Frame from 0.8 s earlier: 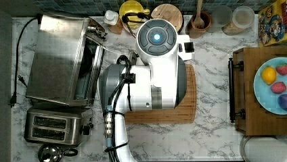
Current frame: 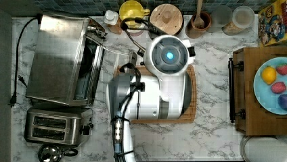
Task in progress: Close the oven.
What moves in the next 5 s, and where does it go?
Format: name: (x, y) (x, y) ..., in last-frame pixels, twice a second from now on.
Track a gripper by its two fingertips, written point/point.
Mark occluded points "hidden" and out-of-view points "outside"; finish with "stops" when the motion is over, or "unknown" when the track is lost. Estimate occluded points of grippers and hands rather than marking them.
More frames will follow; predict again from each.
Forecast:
gripper: (157, 63)/(154, 60) (155, 76)/(151, 74) (143, 88)/(139, 87) (147, 90)/(144, 89) (146, 89)/(144, 88) (140, 92)/(137, 91) (138, 88)/(135, 87) (135, 82)/(132, 82) (135, 82)/(133, 81) (133, 79)/(131, 79) (128, 77)/(125, 76)

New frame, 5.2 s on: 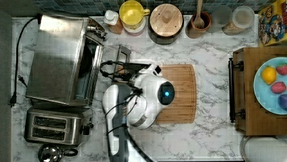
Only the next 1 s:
toaster oven glass door: (109, 77) (104, 75) (95, 73)
gripper: (124, 75)/(121, 75) (117, 73)/(113, 72) (101, 71)/(97, 71)

